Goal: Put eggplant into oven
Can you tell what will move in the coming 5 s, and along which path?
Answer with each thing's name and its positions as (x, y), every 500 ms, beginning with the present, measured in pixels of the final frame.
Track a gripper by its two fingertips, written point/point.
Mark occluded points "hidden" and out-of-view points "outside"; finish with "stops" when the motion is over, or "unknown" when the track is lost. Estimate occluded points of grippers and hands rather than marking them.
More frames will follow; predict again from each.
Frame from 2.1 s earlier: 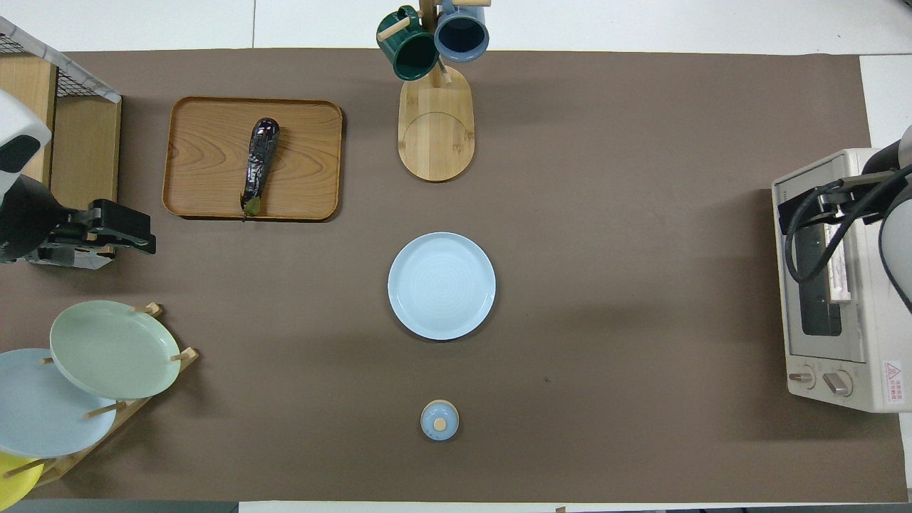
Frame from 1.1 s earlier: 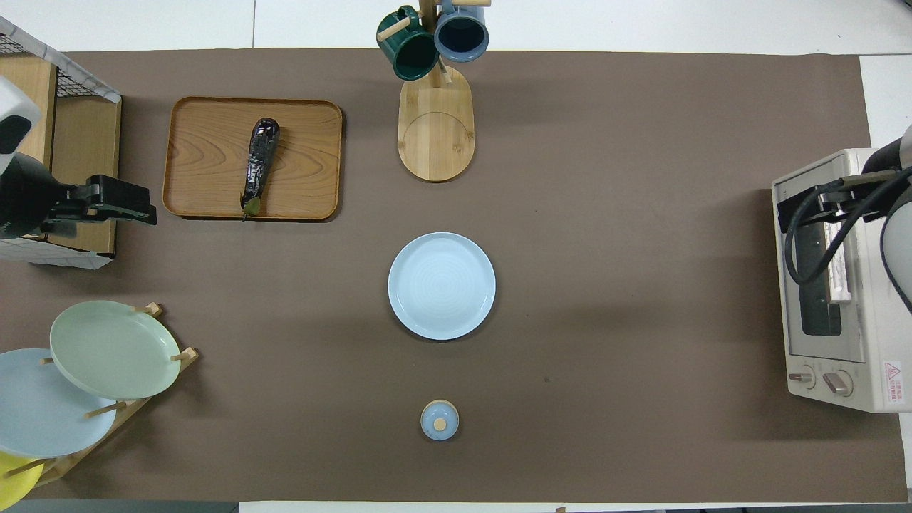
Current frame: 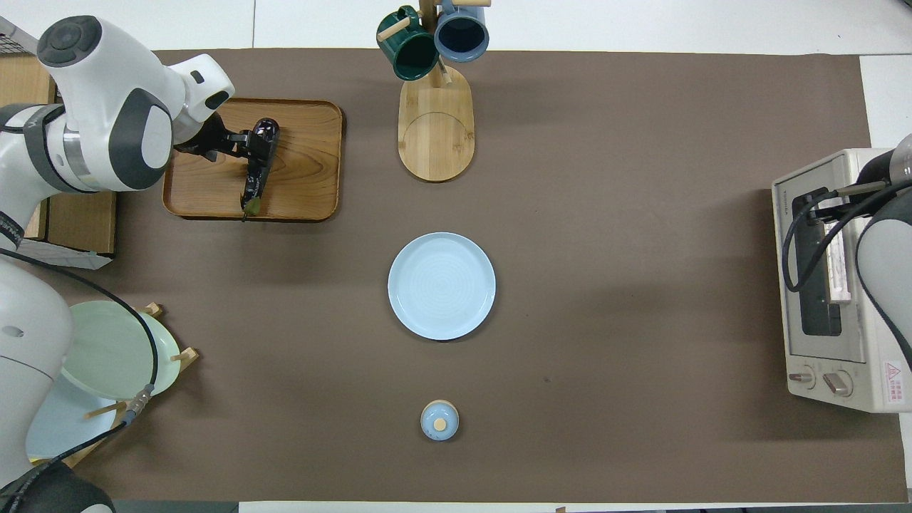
dark purple eggplant: (259, 165) (259, 165) (261, 164) (267, 165) (311, 194) (370, 236) (437, 285) stops
oven door with glass window: (819, 262) (819, 262) (819, 262) (819, 262) (811, 262) (786, 263) (742, 267) stops
robot's left gripper: (265, 161)/(218, 155) (277, 169)/(240, 162) (264, 166)/(249, 163) (264, 161)/(248, 161) (344, 211)/(325, 211) (427, 265)/(410, 264) (443, 283)/(427, 283) (448, 270)/(399, 269) (323, 201)/(267, 206) (219, 176)/(158, 183) (173, 202)/(103, 209)
robot's right gripper: (829, 219)/(825, 220) (841, 238)/(841, 238) (834, 245)/(834, 246) (834, 247)/(833, 247) (805, 248)/(804, 248) (732, 251)/(731, 251) (689, 250)/(688, 250) (659, 247)/(658, 247) (572, 250)/(566, 250) (411, 268)/(405, 268) (383, 257)/(367, 259)

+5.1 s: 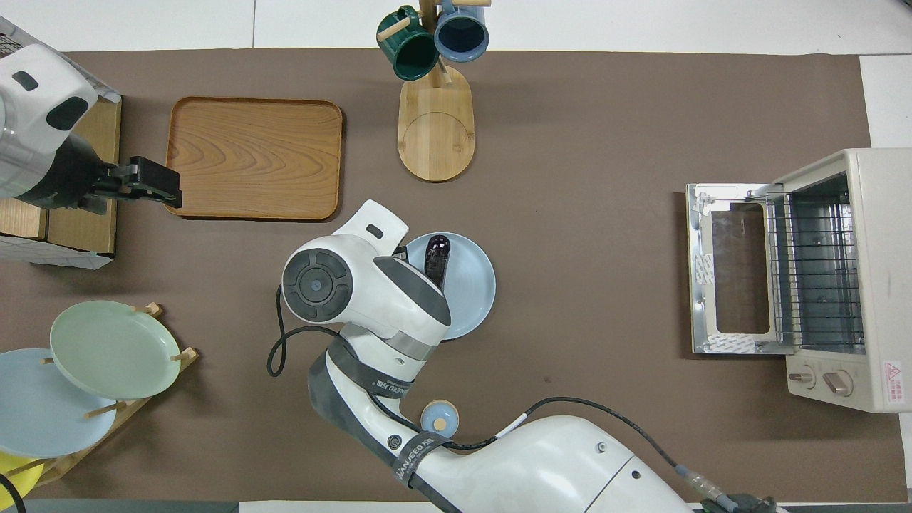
dark purple eggplant: (436, 284) (436, 284) (444, 275) (453, 266) (577, 244) hidden hidden hidden hidden hidden hidden
light blue plate: (442, 285) (442, 285) (448, 276) (456, 267) (597, 247) (719, 258) (777, 267) hidden hidden hidden hidden
robot's left gripper: (177, 216)/(106, 222) (174, 237)/(102, 243) (158, 231)/(82, 237) (160, 234)/(84, 240) stops
robot's right gripper: (384, 259)/(365, 262) (400, 272)/(382, 276) (401, 278)/(394, 279) (443, 259)/(442, 259) (534, 248)/(533, 248) (663, 258)/(661, 259) (707, 259)/(706, 259) (757, 256)/(755, 256) (770, 256)/(768, 256) (777, 257)/(770, 258) (785, 255)/(759, 260)

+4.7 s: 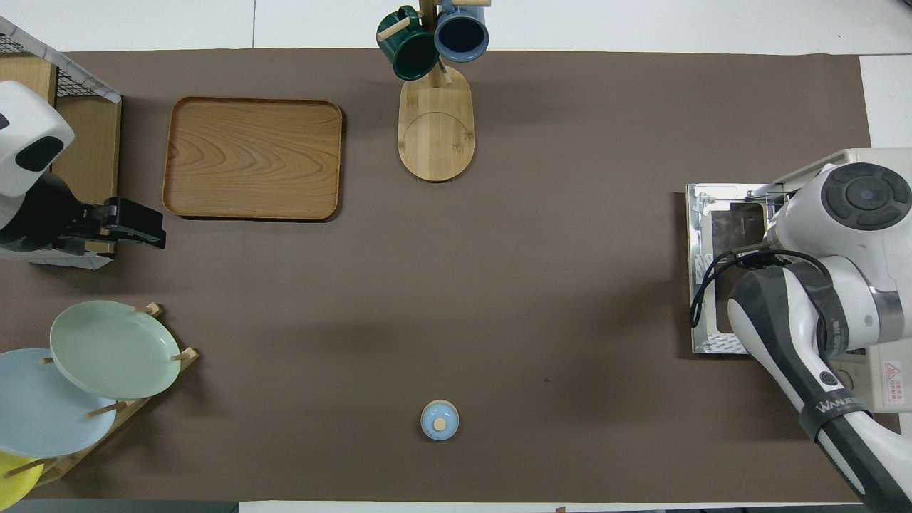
oven door with glass window: (738, 268) (738, 268) (738, 268) (738, 268) (738, 268) (738, 268) (744, 266) (776, 264) (812, 262) stops
robot's right gripper: (784, 257)/(762, 261) (772, 251)/(749, 255) (687, 250)/(686, 250) (673, 267)/(672, 267) (680, 274)/(680, 274) (686, 274)/(685, 274) (697, 266)/(696, 266) (762, 244)/(762, 244) (815, 241)/(814, 241) (837, 228)/(834, 229) (833, 227)/(791, 235)

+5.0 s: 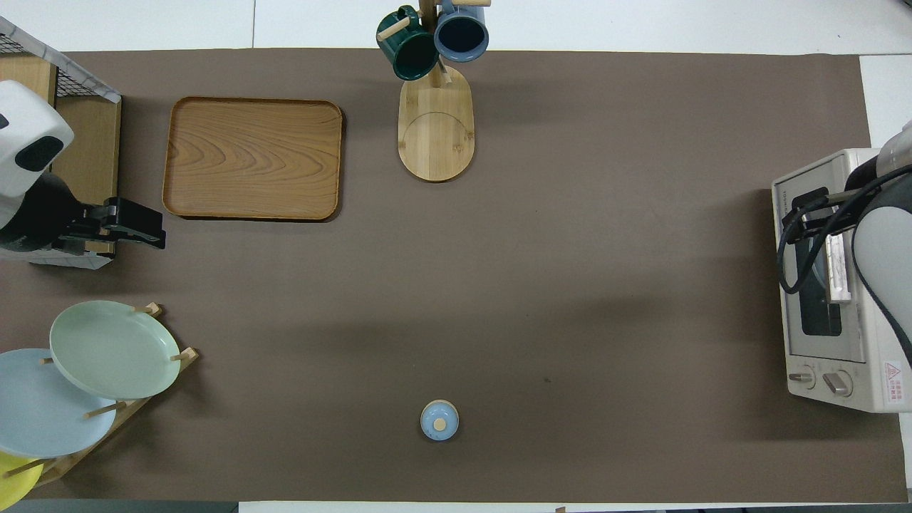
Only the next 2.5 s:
robot's right gripper: (832, 227)/(792, 235) (851, 216)/(779, 230) (835, 209)/(761, 224) (856, 207)/(782, 216) stops

